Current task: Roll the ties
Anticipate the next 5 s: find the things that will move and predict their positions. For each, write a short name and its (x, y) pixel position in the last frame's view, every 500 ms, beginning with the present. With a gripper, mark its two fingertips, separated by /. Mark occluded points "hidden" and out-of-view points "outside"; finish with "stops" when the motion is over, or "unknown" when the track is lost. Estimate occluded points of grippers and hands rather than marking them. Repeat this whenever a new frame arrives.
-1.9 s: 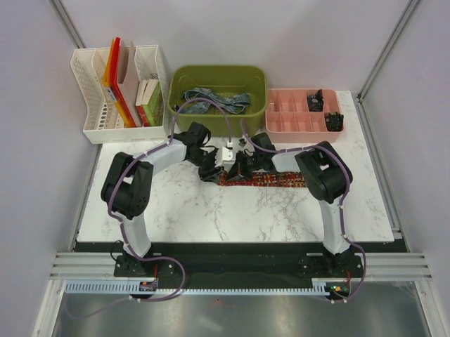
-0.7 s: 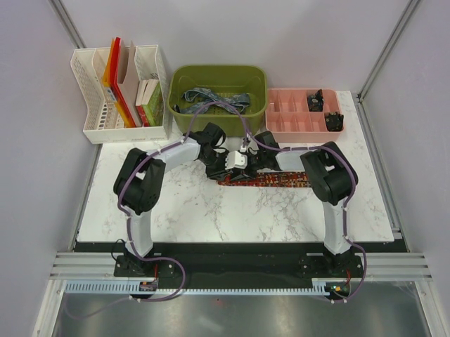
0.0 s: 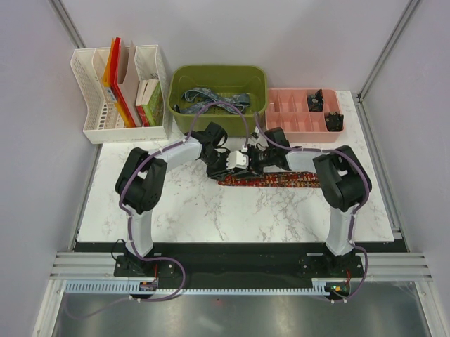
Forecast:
robot's left gripper: (223, 176)/(223, 181) (223, 176)/(223, 181) (222, 173)/(222, 183) (201, 147)/(205, 166) (191, 139)/(197, 159) (210, 173)/(209, 193) (211, 172)/(211, 188) (217, 171)/(217, 181) (223, 172)/(223, 180) (226, 175)/(227, 184) (225, 179)/(227, 187)
robot's right gripper: (232, 173)/(237, 177) (229, 173)/(232, 176) (235, 177)/(235, 177) (235, 177)/(235, 177) (228, 178)/(228, 178) (225, 179)/(225, 179) (224, 179)/(224, 179) (224, 180)/(224, 180) (224, 180)/(224, 180) (224, 184)/(224, 184) (222, 186)/(222, 186)

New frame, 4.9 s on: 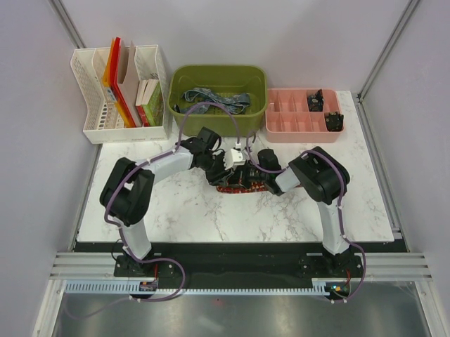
robot's left gripper: (225, 177)/(227, 186) (229, 183)/(231, 191) (229, 185)/(232, 193) (227, 188)/(229, 195) (230, 186)/(230, 193) (225, 178)/(226, 185) (223, 177)/(224, 184) (210, 167)/(213, 182) (221, 171)/(222, 188) (223, 178)/(224, 185) (229, 178)/(229, 184)
robot's right gripper: (221, 185)/(221, 185) (227, 190)/(227, 190) (229, 190)/(231, 190) (237, 181)/(240, 183) (238, 177)/(243, 181) (229, 177)/(234, 181) (230, 181)/(231, 181) (234, 183)/(234, 183) stops

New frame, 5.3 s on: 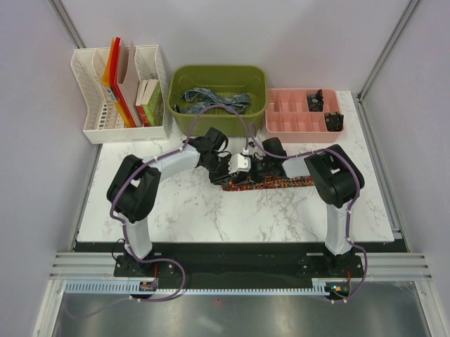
robot's left gripper: (228, 180)/(228, 186) (226, 181)/(226, 187) (226, 182)/(225, 187) (226, 182)/(225, 187) (226, 182)/(225, 187) (226, 182)/(225, 187) (224, 176)/(223, 188) (221, 173)/(221, 190) (223, 174)/(223, 188) (219, 179)/(220, 189) (228, 177)/(228, 183)

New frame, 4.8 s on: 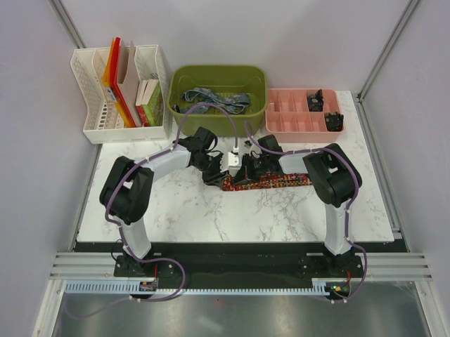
robot's left gripper: (222, 179)/(222, 186) (231, 177)/(232, 184) (234, 178)/(234, 187) (233, 183)/(235, 190) (231, 186)/(232, 193) (232, 185)/(233, 192) (233, 185)/(233, 192) (232, 184)/(232, 191) (231, 181)/(231, 189) (222, 174)/(223, 189) (226, 173)/(227, 189)
robot's right gripper: (232, 184)/(232, 184) (233, 184)/(233, 184) (232, 185)/(232, 185) (233, 188)/(233, 189) (236, 185)/(240, 187) (242, 179)/(247, 182) (238, 180)/(243, 183) (235, 178)/(241, 183) (239, 182)/(239, 182) (243, 185)/(243, 185) (242, 185)/(242, 185)

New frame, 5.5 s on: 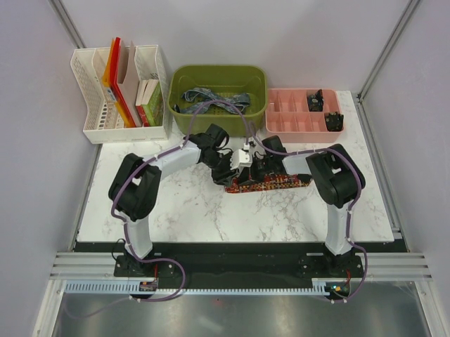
robot's right gripper: (235, 185)/(235, 185) (235, 185)/(236, 185) (239, 182)/(242, 184) (243, 174)/(248, 177) (242, 181)/(244, 182) (249, 184)/(249, 184) (247, 185)/(247, 185) (235, 185)/(235, 185) (234, 184)/(235, 185) (242, 181)/(246, 183) (244, 176)/(250, 180)

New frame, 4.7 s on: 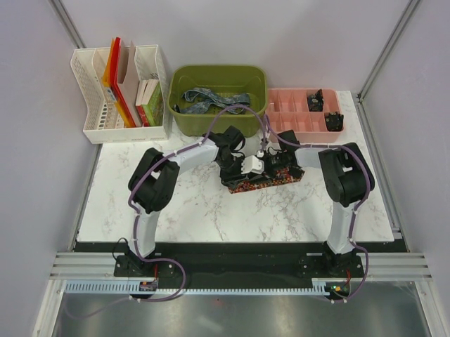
red patterned tie: (266, 180) (267, 182) (267, 182) (264, 179) (260, 182) (256, 186) stops
robot's left gripper: (235, 181)/(235, 189) (236, 181)/(234, 189) (235, 181)/(234, 189) (228, 175)/(227, 190) (225, 175)/(226, 193) (231, 171)/(230, 189) (227, 174)/(225, 186) (226, 175)/(224, 184) (225, 175)/(223, 188) (231, 175)/(230, 184) (232, 177)/(231, 185)
robot's right gripper: (245, 180)/(249, 183) (243, 176)/(249, 180) (242, 180)/(242, 180) (248, 182)/(248, 182) (244, 185)/(244, 185) (236, 188)/(236, 188) (232, 184)/(232, 184) (233, 183)/(233, 183) (232, 184)/(232, 184) (232, 183)/(233, 183) (238, 179)/(243, 183)

